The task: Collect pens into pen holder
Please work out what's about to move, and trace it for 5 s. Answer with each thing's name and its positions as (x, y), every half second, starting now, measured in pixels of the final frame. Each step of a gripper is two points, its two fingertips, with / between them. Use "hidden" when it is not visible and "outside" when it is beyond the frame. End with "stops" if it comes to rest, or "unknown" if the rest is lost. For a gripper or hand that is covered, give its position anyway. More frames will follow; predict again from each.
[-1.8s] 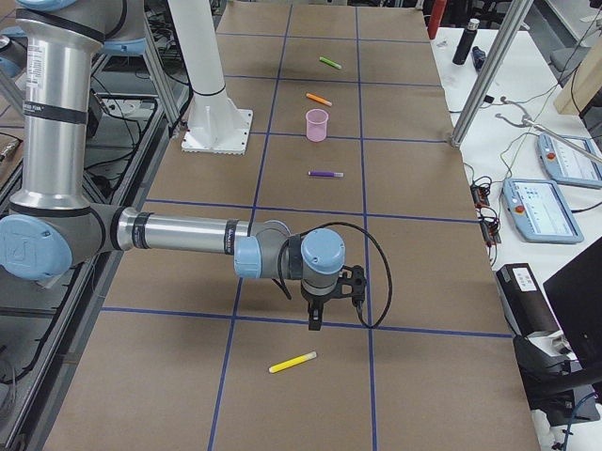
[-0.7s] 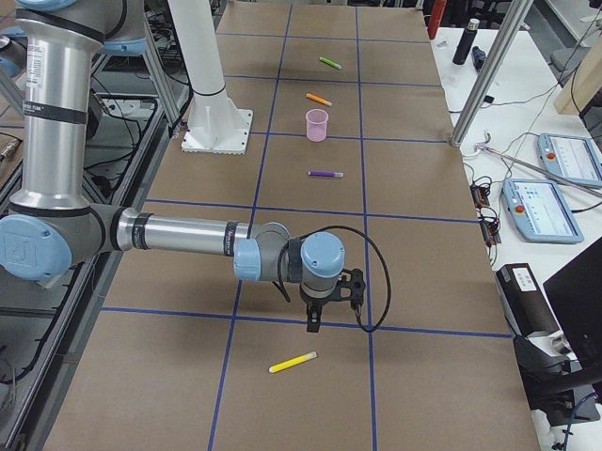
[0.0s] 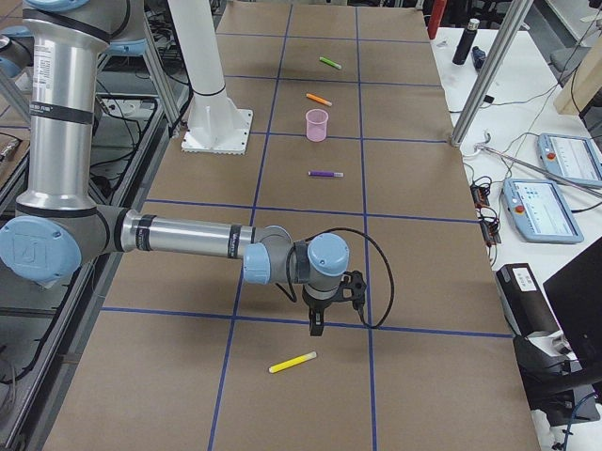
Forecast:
yellow pen: (293, 362) (293, 362) (293, 362) (293, 362) (293, 362) (293, 362) (293, 360) (293, 358) (301, 334) (321, 278) (342, 222)
robot's right gripper: (314, 297)/(314, 329) (309, 331)/(318, 363) (302, 337)/(311, 368) (300, 340)/(306, 369) (302, 343)/(307, 364) (303, 346)/(307, 364) (301, 351)/(304, 366) (300, 356)/(302, 361) (309, 342)/(310, 347) (337, 295)/(337, 300) (359, 229)/(358, 233)

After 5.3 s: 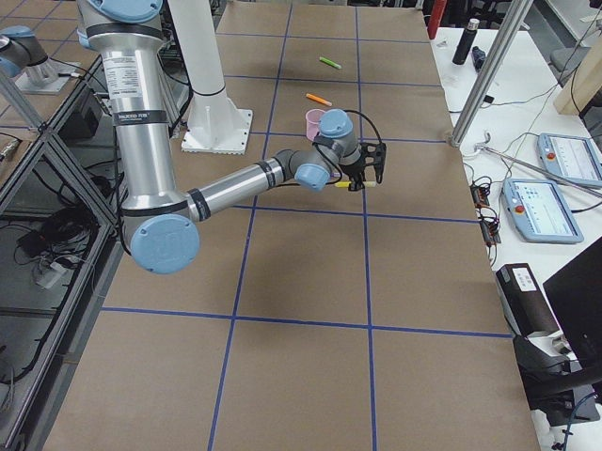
yellow pen: (356, 184) (351, 139) (340, 123) (328, 111) (325, 114) (322, 119) (318, 124) hidden hidden hidden hidden
robot's left gripper: outside/(331, 3) outside/(332, 3) outside/(332, 3) outside/(333, 3) outside/(333, 3) outside/(334, 3) (339, 2)/(337, 9) (343, 19)/(340, 25) (344, 37)/(340, 43) (337, 64)/(331, 72) (329, 86)/(321, 95)
robot's right gripper: (363, 184)/(363, 188) (359, 136)/(358, 140) (345, 114)/(344, 118) (335, 109)/(334, 113) (335, 107)/(334, 110) (333, 109)/(332, 113) (332, 101)/(328, 116) (334, 105)/(328, 124) (336, 126)/(332, 146) (332, 152)/(330, 172) (332, 161)/(330, 182)

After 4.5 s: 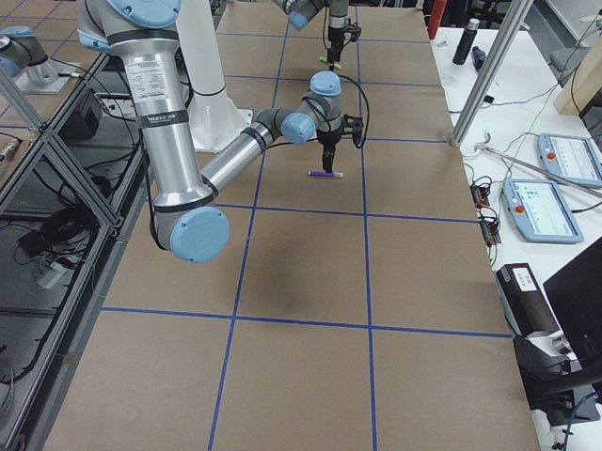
robot's left gripper: (337, 64)/(331, 72) (329, 86)/(321, 95) (332, 96)/(324, 104) (331, 98)/(323, 105) (329, 97)/(322, 104) (328, 98)/(322, 104) (327, 99)/(322, 104) (323, 100)/(321, 102) (323, 96)/(321, 98) (331, 95)/(329, 97) (335, 92)/(333, 95)
robot's right gripper: (332, 152)/(330, 172) (332, 161)/(330, 182) (332, 164)/(330, 185) (332, 164)/(330, 185) (332, 164)/(330, 185) (333, 163)/(331, 184) stops

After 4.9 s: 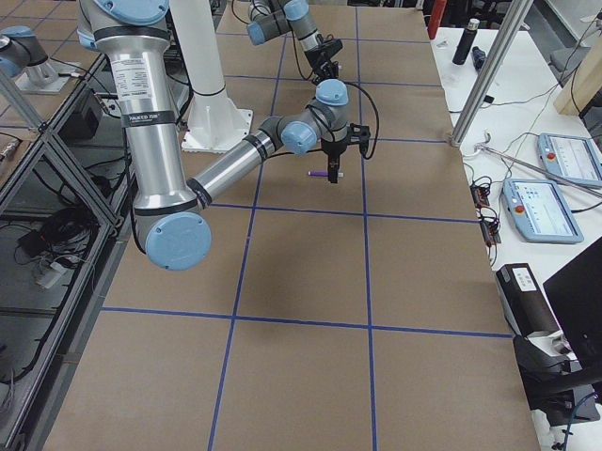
robot's left gripper: (337, 93)/(334, 95) (328, 93)/(326, 96) (329, 102)/(326, 104) (329, 103)/(325, 107) (332, 88)/(320, 100) (337, 66)/(326, 76) (333, 50)/(324, 60) stops
robot's right gripper: (336, 161)/(334, 182) (337, 161)/(334, 183) (337, 161)/(335, 183) (337, 163)/(335, 184) (342, 160)/(339, 180) (345, 155)/(341, 174) (337, 158)/(332, 176) (337, 161)/(332, 178) (333, 168)/(330, 180) (330, 169)/(328, 179) (328, 173)/(327, 178)

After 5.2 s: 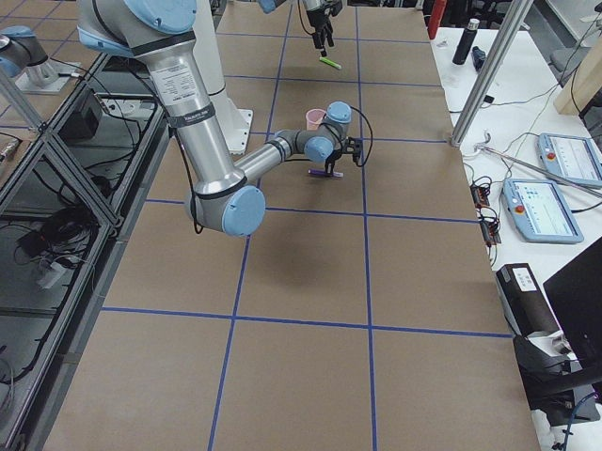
purple pen: (325, 174) (329, 156) (332, 137) (333, 121) (331, 108) (330, 108) (329, 107) (326, 111) (321, 118) (318, 123) hidden
robot's left gripper: (332, 48)/(326, 57) (332, 47)/(325, 56) (331, 45)/(324, 54) (330, 46)/(324, 55) (331, 48)/(325, 58) (331, 49)/(325, 59) (331, 49)/(325, 59) (331, 49)/(325, 59) (332, 49)/(325, 58) (335, 45)/(328, 56) (342, 38)/(332, 49)
robot's right gripper: (328, 173)/(327, 176) (333, 161)/(332, 165) (338, 137)/(337, 140) (334, 122)/(333, 125) (333, 108)/(332, 111) (331, 106)/(330, 108) (331, 107)/(330, 110) (330, 107)/(329, 111) (330, 99)/(327, 112) (331, 103)/(329, 118) (332, 116)/(329, 132)

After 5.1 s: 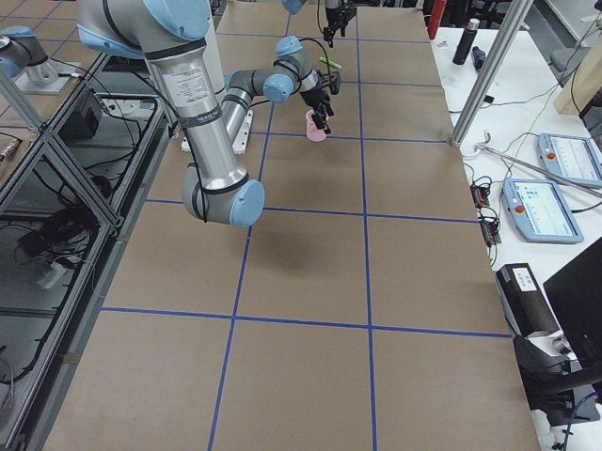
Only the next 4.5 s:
robot's left gripper: (343, 39)/(332, 48) (343, 44)/(332, 52) (340, 50)/(329, 56) (343, 54)/(332, 61) (343, 57)/(333, 64) (341, 59)/(332, 65) (339, 62)/(331, 67) stops
robot's right gripper: (332, 117)/(329, 134) (332, 135)/(328, 151) (339, 156)/(336, 173) (345, 178)/(342, 198) (345, 196)/(343, 219) (344, 197)/(342, 221) (344, 197)/(342, 221) (345, 195)/(343, 219) stops

